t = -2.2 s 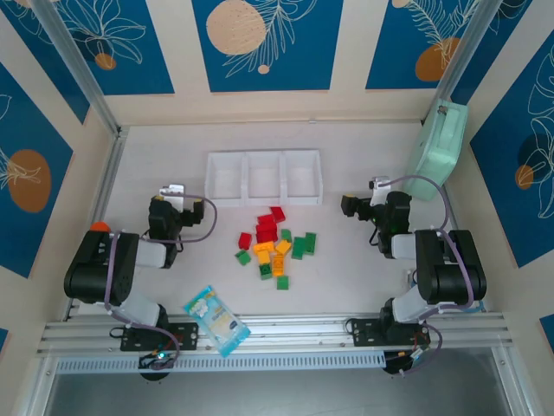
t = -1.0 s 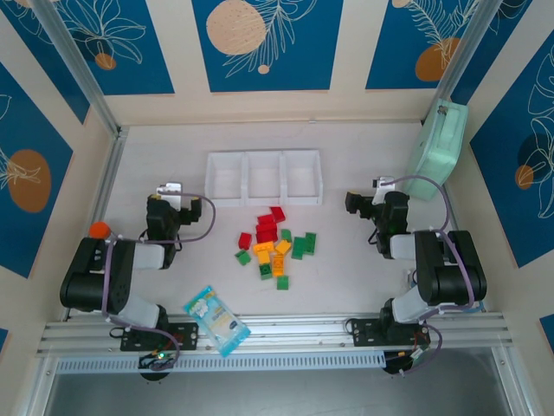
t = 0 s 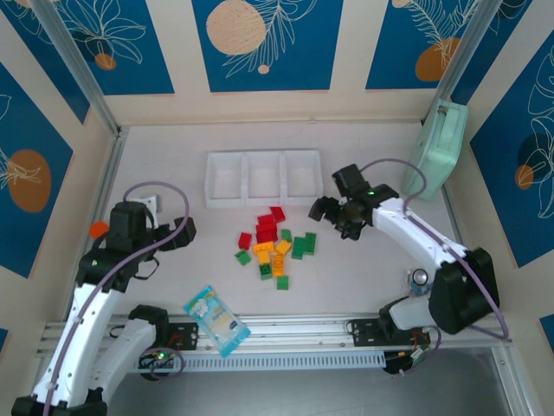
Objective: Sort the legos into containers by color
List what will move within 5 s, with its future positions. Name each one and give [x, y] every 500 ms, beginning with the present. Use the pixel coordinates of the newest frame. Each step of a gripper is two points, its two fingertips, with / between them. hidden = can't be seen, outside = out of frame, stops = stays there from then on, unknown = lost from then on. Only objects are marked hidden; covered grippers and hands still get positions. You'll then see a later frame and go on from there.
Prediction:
long green lego brick: [310, 244] [310, 244] [310, 244] [313, 246] [305, 218] [300, 192] [298, 176] [301, 185] stops
robot's left gripper: [157, 230]/[189, 224] [164, 235]/[194, 231] [162, 233]/[192, 229] [161, 233]/[192, 230] [163, 233]/[193, 230] [165, 232]/[195, 230] [166, 231]/[195, 229] [165, 232]/[195, 230] [167, 231]/[196, 230] [172, 231]/[199, 231] [172, 230]/[200, 231]
robot's right gripper: [317, 218]/[342, 230] [302, 231]/[324, 237] [306, 233]/[320, 236] [311, 238]/[323, 240] [306, 218]/[315, 219] [300, 162]/[309, 163] [293, 168]/[301, 167] [288, 168]/[309, 169] [301, 203]/[323, 211] [296, 238]/[316, 246] [296, 243]/[310, 247]

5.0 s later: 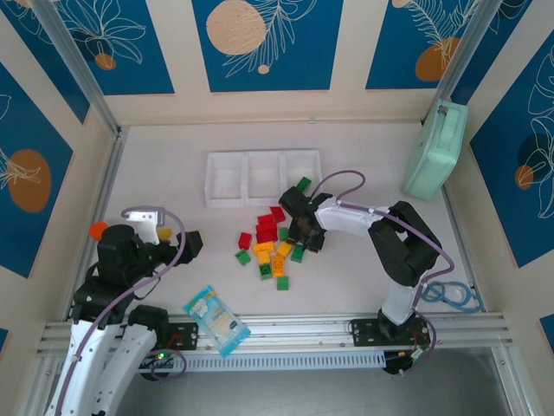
long green lego brick: [299, 251] [302, 227] [304, 185] [298, 172] stops
robot's right gripper: [297, 243]/[310, 247] [303, 242]/[311, 244] [303, 176]/[311, 178] [293, 166]/[301, 166] [289, 161]/[308, 162] [285, 162]/[312, 166] [287, 227]/[313, 237] [288, 239]/[308, 252] [284, 242]/[302, 254] [282, 249]/[296, 257] [281, 245]/[290, 249]

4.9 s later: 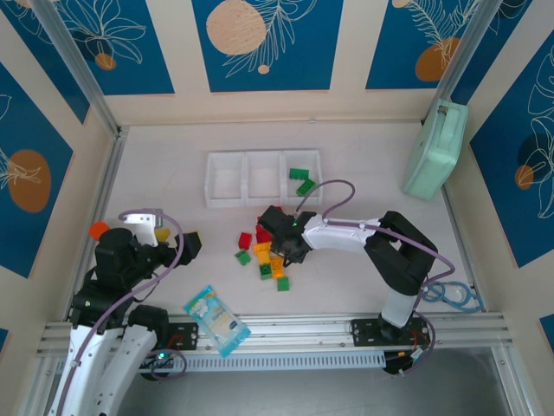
long green lego brick: [299, 174] [299, 174] [299, 174] [299, 174] [299, 174] hidden [298, 172] [296, 167] [294, 163] hidden [294, 163]
robot's right gripper: [282, 248]/[291, 252] [259, 203]/[269, 203] [254, 163]/[263, 163] [253, 172]/[265, 171] [252, 178]/[274, 177] [271, 196]/[293, 197] [281, 203]/[303, 208] [275, 197]/[296, 201] [271, 203]/[291, 204] [268, 207]/[285, 204] [278, 207]/[292, 204]

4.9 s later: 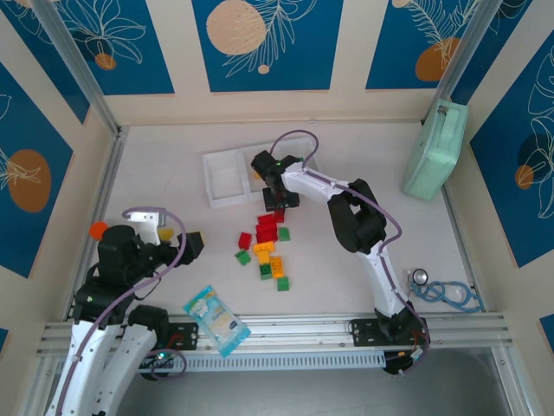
red lego brick: [280, 213] [285, 215] [294, 219] [294, 220] [280, 214] [251, 197] [222, 180] [223, 187] stops
robot's left gripper: [174, 231]/[201, 232] [174, 231]/[201, 232] [174, 231]/[201, 232] [174, 231]/[201, 232] [174, 231]/[201, 232] [174, 231]/[201, 232] [169, 230]/[197, 232] [169, 230]/[196, 232] [169, 230]/[197, 232] [187, 234]/[213, 234] [216, 246]/[242, 248]
robot's right gripper: [276, 207]/[291, 204] [281, 208]/[295, 206] [293, 217]/[312, 223] [288, 212]/[302, 216] [290, 212]/[298, 213] [246, 170]/[255, 169] [217, 176]/[224, 173] [208, 177]/[227, 170] [224, 170]/[254, 164] [282, 211]/[312, 210] [311, 216]/[340, 218]

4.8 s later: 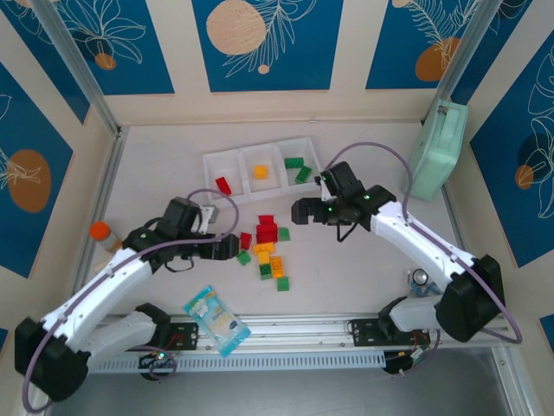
red lego brick: [245, 241] hidden hidden hidden hidden hidden hidden hidden [229, 179] stops
robot's left gripper: [209, 244]/[236, 246] [223, 240]/[247, 243] [229, 239]/[250, 244] [237, 240]/[253, 244] [239, 235]/[246, 237] [220, 188]/[229, 189] [225, 169]/[235, 169] [210, 178]/[234, 179] [228, 208]/[258, 212] [246, 217]/[272, 220] [255, 215]/[275, 217]
robot's right gripper: [299, 215]/[329, 215] [318, 220]/[347, 223] [320, 219]/[348, 223] [321, 219]/[348, 223] [323, 218]/[350, 223] [324, 216]/[351, 221] [331, 227]/[357, 233] [329, 229]/[355, 236] [324, 231]/[350, 238] [326, 233]/[354, 239] [327, 233]/[355, 241]

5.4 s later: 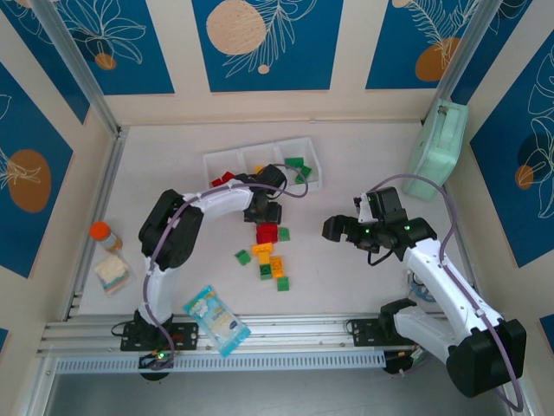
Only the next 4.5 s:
red lego brick: [266, 220] [249, 206] [233, 192] [216, 178] [221, 172] hidden hidden [221, 174] stops
robot's left gripper: [258, 219]/[274, 221] [259, 219]/[272, 221] [241, 197]/[255, 199] [212, 171]/[225, 170] [215, 163]/[229, 162] [206, 159]/[232, 157] [223, 211]/[253, 210] [240, 230]/[268, 227] [251, 229]/[274, 225] [249, 229]/[270, 226]

